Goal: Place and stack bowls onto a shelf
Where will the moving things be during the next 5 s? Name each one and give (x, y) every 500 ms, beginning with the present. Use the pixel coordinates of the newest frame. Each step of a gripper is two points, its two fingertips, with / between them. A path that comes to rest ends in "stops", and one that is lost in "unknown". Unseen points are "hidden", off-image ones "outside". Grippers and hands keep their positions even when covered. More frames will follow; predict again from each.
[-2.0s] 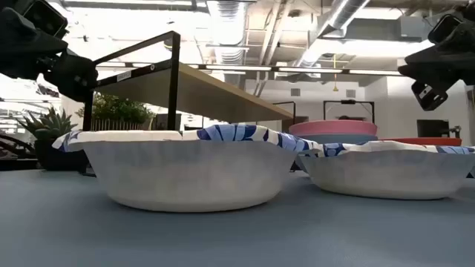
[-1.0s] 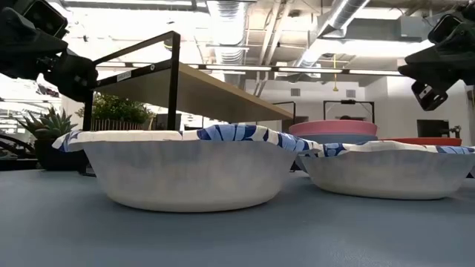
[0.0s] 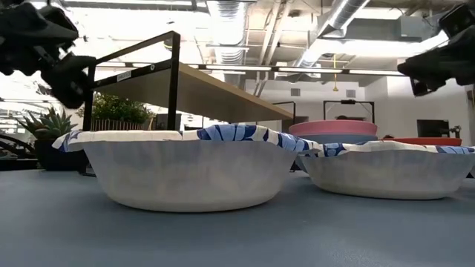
robot's left gripper: (95, 63)/(81, 43) (51, 53)/(45, 24) (78, 64)/(77, 40) outside outside outside outside outside outside outside outside
robot's right gripper: (405, 65)/(397, 70) (405, 65)/(396, 70) (403, 61)/(398, 72) (401, 51)/(397, 64) (401, 19)/(396, 33) outside outside (393, 1)/(397, 8) outside/(406, 8) outside outside

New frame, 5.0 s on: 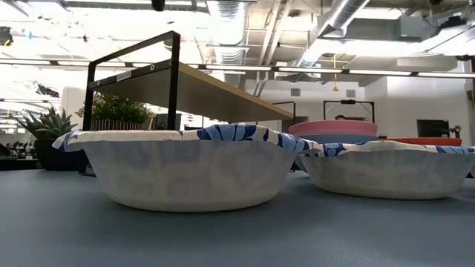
white paper bowl with blue pattern: (186, 168) (186, 168) (186, 168) (171, 168) (155, 168) stops
white paper bowl with blue pattern: (388, 170) (388, 170) (388, 170) (374, 169) (360, 169) stops
robot's left gripper: outside outside outside outside (190, 1)/outside (190, 2)/outside (190, 5)/outside stops
robot's right gripper: outside outside outside (362, 32)/(369, 34) (387, 63)/(399, 63) (422, 103)/(437, 102) (439, 115)/(456, 114) (448, 120)/(464, 121) (429, 133)/(446, 133) (431, 139)/(448, 137) (430, 142)/(448, 140)

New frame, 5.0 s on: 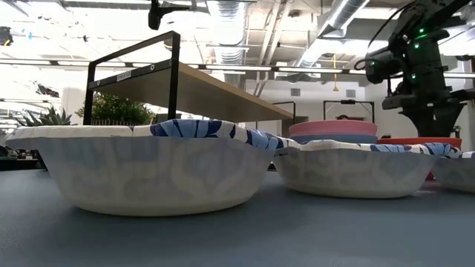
red bowl: (419, 158) (419, 158) (419, 158) (419, 158) (419, 158) (419, 158) (419, 158) (419, 158) (419, 158) (418, 146) (416, 117)
robot's right gripper: (430, 142)/(448, 140) (437, 141)/(444, 140) (441, 141)/(441, 141) (436, 141)/(444, 140) (430, 142)/(447, 140) (437, 141)/(454, 138) (441, 139)/(461, 136) (408, 133)/(422, 132) (398, 136)/(405, 137) (414, 156)/(419, 152) (434, 145)/(435, 145)

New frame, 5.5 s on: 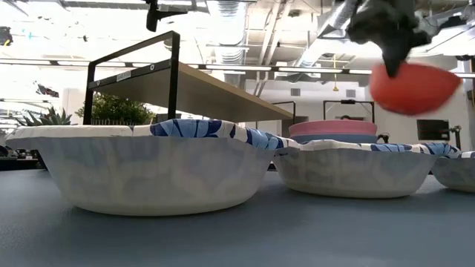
red bowl: (414, 88) (309, 45) (255, 64) (255, 81) (257, 85) (255, 85) (255, 88) (252, 90) stops
robot's right gripper: (392, 77)/(392, 77) (302, 39)/(302, 39) (261, 64)/(261, 64) (266, 88)/(265, 88) (277, 88)/(277, 88) (278, 87)/(278, 87) (280, 88)/(277, 88) (278, 89)/(273, 89) (273, 84)/(266, 82) (302, 71)/(303, 73) (356, 88)/(364, 87)

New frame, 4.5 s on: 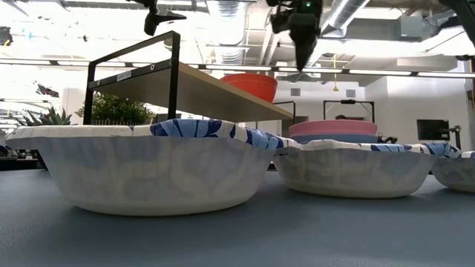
green bowl: hidden hidden hidden hidden (371, 143) (348, 104) (297, 31) (247, 25) (248, 46) (251, 57) (252, 65)
robot's right gripper: (302, 71)/(303, 73) (356, 88)/(364, 87) (367, 132)/(377, 131) (355, 153)/(361, 151) (359, 153)/(360, 153) (339, 98)/(339, 98) (290, 22)/(290, 22) (243, 22)/(243, 22) (260, 52)/(260, 51) (263, 67)/(263, 67) (266, 68)/(265, 68)

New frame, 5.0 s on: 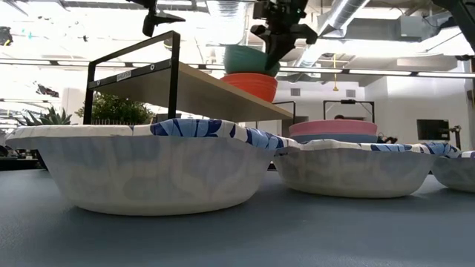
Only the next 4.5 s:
green bowl: (252, 65) (252, 66) (252, 67) (248, 74) (246, 82) stops
robot's left gripper: (186, 20)/(191, 2) (186, 21)/(191, 2) (186, 21)/(191, 2) (186, 20)/(191, 2) (186, 20)/(191, 2) (186, 21)/(191, 2) (184, 25)/(190, 7) (183, 28)/(189, 11) stops
robot's right gripper: (266, 68)/(265, 68) (269, 70)/(268, 70) (266, 69)/(265, 69) (266, 69)/(262, 68) (268, 63)/(263, 62) (299, 60)/(296, 63) (351, 69)/(345, 77) (355, 91)/(344, 97) (352, 134)/(343, 138) (343, 121)/(342, 121)

